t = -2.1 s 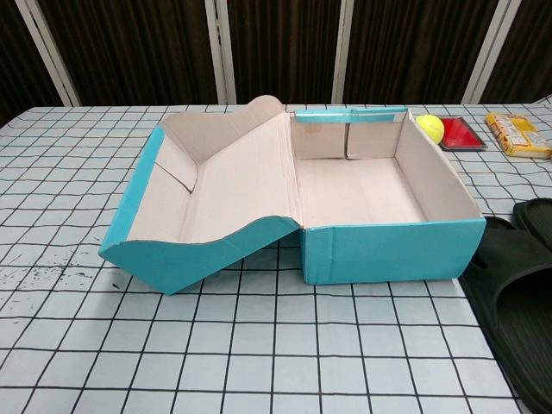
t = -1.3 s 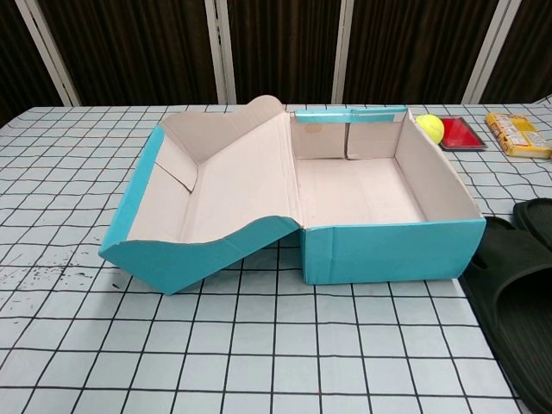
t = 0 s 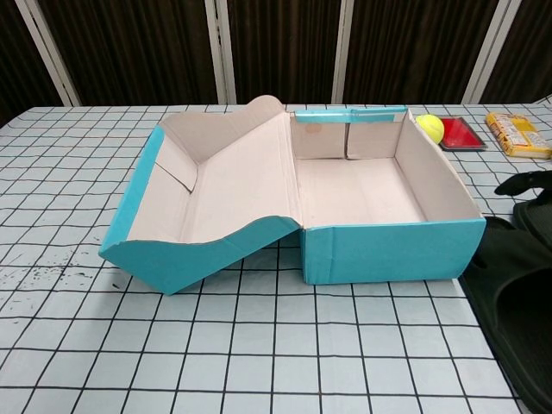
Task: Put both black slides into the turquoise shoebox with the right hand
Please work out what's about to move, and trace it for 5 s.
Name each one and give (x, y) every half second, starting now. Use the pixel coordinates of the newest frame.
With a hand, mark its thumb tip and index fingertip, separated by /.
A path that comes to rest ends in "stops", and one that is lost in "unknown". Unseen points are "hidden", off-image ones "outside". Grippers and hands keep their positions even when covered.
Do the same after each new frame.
black slide sandal: (519, 312) (519, 312) (518, 317) (520, 322) (533, 281) (545, 181) (524, 93) (451, 42) (392, 19) (385, 33) (373, 64)
five-fingered robot hand: (550, 269)/(495, 191) (533, 280)/(476, 206) (529, 284)/(478, 218) (534, 281)/(487, 223) (547, 249)/(519, 200) outside outside (507, 4)/(479, 0) outside outside (393, 27)/(382, 2)

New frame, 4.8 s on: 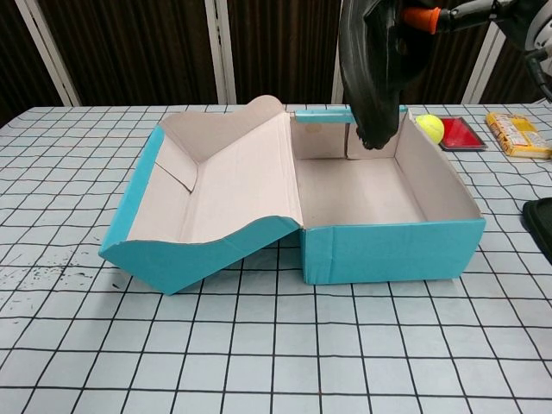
black slide sandal: (382, 54) (361, 77) (356, 101) (356, 116) (356, 132) (356, 150) (351, 165) (338, 170) (335, 179) (343, 182) (345, 189)
turquoise shoebox: (295, 197) (295, 197) (295, 197) (295, 197) (295, 197) (295, 197) (295, 198) (295, 199) (296, 202) (299, 204) (300, 209)
five-fingered robot hand: (401, 16)/(388, 0) (381, 45)/(374, 6) (376, 70)/(371, 26) (377, 86)/(371, 41) (376, 103)/(370, 61) (373, 123)/(366, 83) (365, 141)/(356, 102) (352, 145)/(338, 107) (345, 156)/(330, 122) (352, 161)/(335, 130) (351, 170)/(334, 140)

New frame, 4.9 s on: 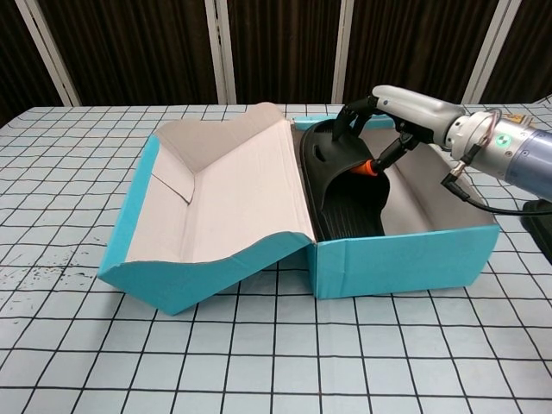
black slide sandal: (344, 187) (346, 194) (348, 200) stops
turquoise shoebox: (299, 208) (301, 212) (303, 216) stops
five-fingered robot hand: (350, 169)/(334, 138) (352, 176)/(335, 146) (354, 181)/(336, 153) (355, 184)/(334, 152) (364, 189)/(328, 136) (375, 190)/(333, 130) (401, 180)/(357, 114) (476, 132)/(436, 58) (547, 81)/(512, 2) outside outside

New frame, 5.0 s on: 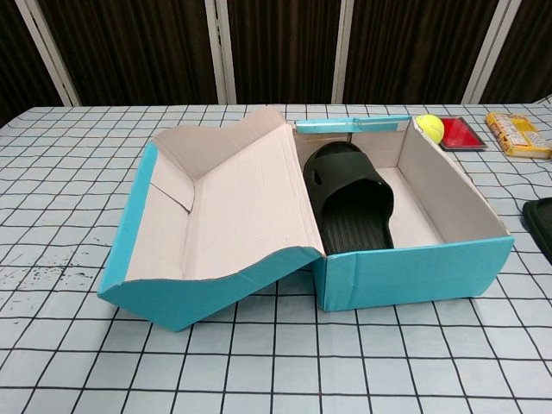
black slide sandal: (542, 228) (542, 228) (536, 229) (537, 227) (539, 227) (549, 208) hidden (549, 22) (501, 46) (433, 90) (394, 95)
five-fingered robot hand: outside outside outside outside outside outside outside outside (493, 63)/(479, 4) (456, 92)/(430, 34) (414, 102)/(386, 39)

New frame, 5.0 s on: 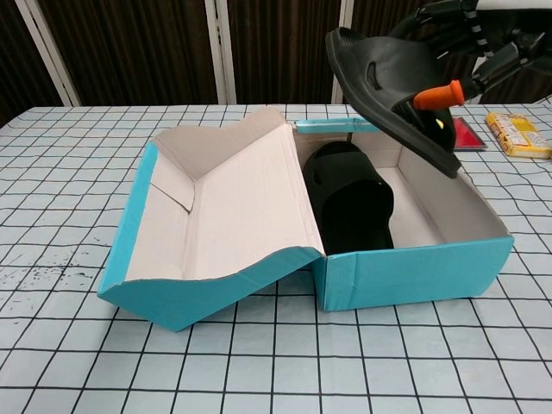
black slide sandal: (394, 95) (433, 134) (439, 155) (416, 153) (391, 155) (389, 161) (397, 166) (406, 170) (407, 174) (405, 182) (405, 190)
five-fingered robot hand: (414, 102)/(386, 39) (451, 139)/(419, 81) (450, 151)/(411, 103) (420, 148)/(385, 106) (392, 147)/(366, 109) (393, 153)/(371, 115) (403, 159)/(382, 121) (413, 161)/(392, 124) (416, 169)/(397, 132) (418, 184)/(401, 143) (421, 202)/(405, 154)

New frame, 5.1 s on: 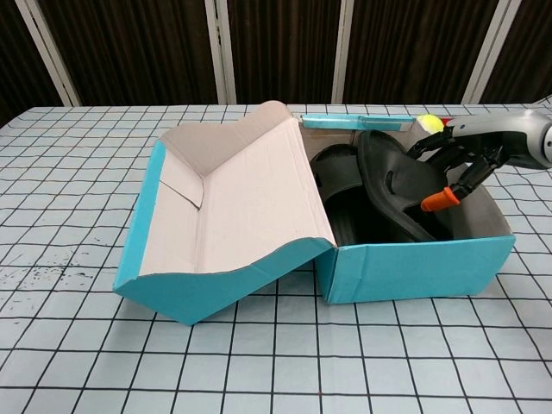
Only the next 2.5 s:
black slide sandal: (355, 199) (358, 198) (370, 203) (389, 204) stops
black slide sandal: (405, 191) (407, 190) (417, 193) (440, 193) (444, 195) (444, 195)
turquoise shoebox: (313, 213) (317, 212) (329, 216) (348, 216) stops
five-fingered robot hand: (422, 205)/(406, 156) (426, 212)/(411, 160) (454, 219)/(423, 161) (482, 200)/(431, 149) (539, 146)/(489, 95) outside

